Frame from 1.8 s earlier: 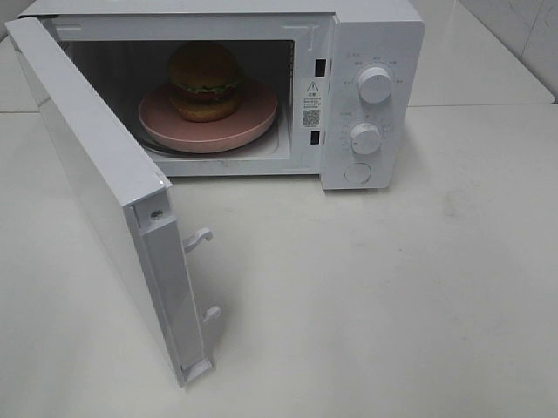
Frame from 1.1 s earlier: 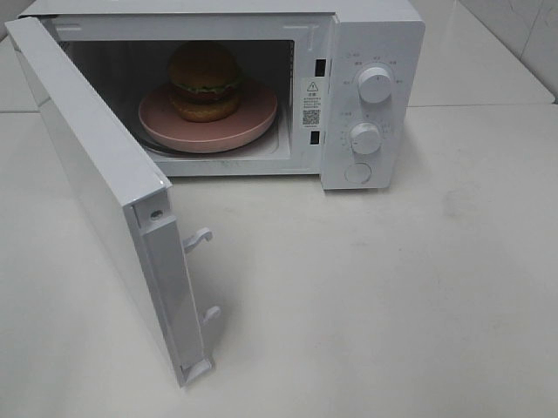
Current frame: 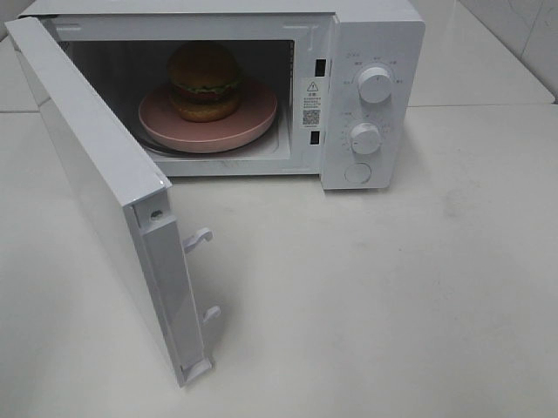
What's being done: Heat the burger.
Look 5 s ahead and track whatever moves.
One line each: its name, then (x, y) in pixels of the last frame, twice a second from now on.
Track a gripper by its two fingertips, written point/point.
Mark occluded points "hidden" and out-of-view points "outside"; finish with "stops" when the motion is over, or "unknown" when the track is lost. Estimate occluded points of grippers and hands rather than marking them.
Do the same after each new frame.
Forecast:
white microwave door: (105, 186) (105, 186) (105, 186) (105, 186) (105, 186) (105, 186) (133, 172) (167, 141) (180, 118) (183, 109) (184, 107)
left gripper: outside outside outside outside outside (65, 165)/(69, 173) (100, 160)/(105, 168) (153, 126)/(158, 133) (199, 103)/(205, 108) (232, 91)/(239, 95) (242, 109)/(249, 114)

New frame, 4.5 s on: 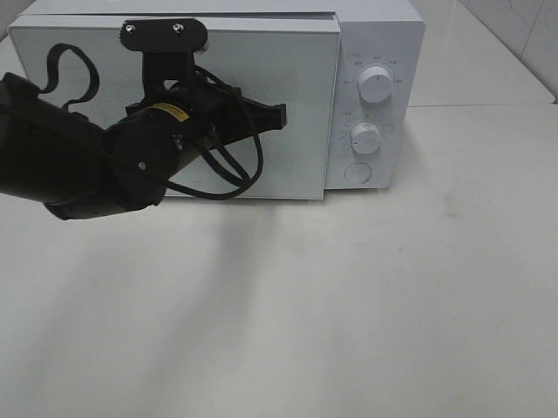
left gripper: (232, 91)/(239, 95) (242, 109)/(249, 114) (252, 127)/(259, 132) (257, 156)/(264, 159) (242, 225)/(250, 218) (144, 231)/(155, 219) outside outside outside outside outside

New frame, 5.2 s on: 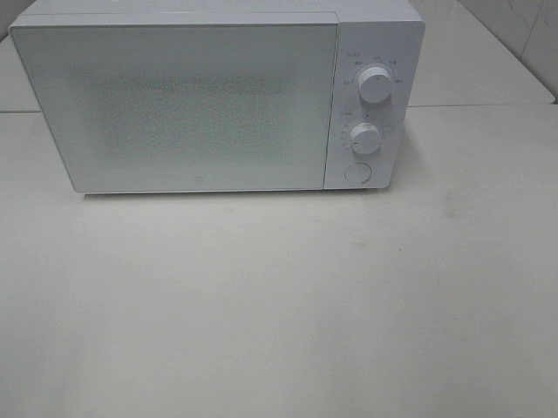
right gripper: outside outside outside outside outside outside (537, 101)/(556, 89) (491, 104)/(547, 92) (453, 141)/(527, 132) (423, 145)/(500, 138) (394, 161)/(470, 158)

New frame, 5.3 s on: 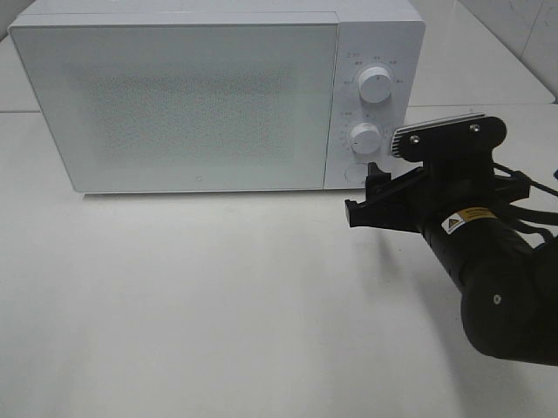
right gripper: (372, 168)/(445, 166) (344, 157)/(410, 153) (334, 138)/(395, 137) (333, 132)/(392, 131) (337, 130)/(394, 130) (339, 135)/(390, 135) (350, 136)/(380, 136) (350, 134)/(380, 138) (355, 127)/(376, 148) (361, 124)/(369, 152) (364, 124)/(367, 152)

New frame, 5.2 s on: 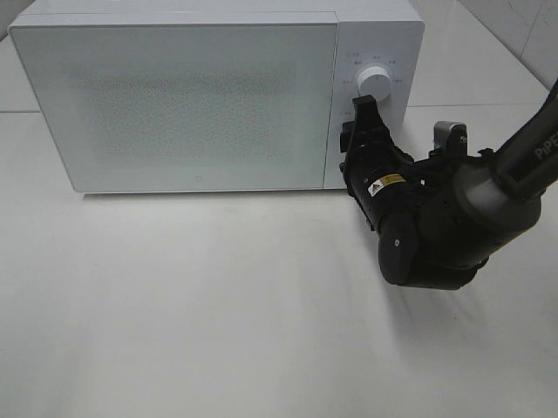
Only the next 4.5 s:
right gripper: (364, 124)/(366, 152) (362, 122)/(365, 154) (352, 117)/(360, 163) (363, 113)/(371, 169) (340, 132)/(366, 170) (343, 226)/(347, 176) (406, 243)/(405, 206) (470, 261)/(463, 236) outside outside

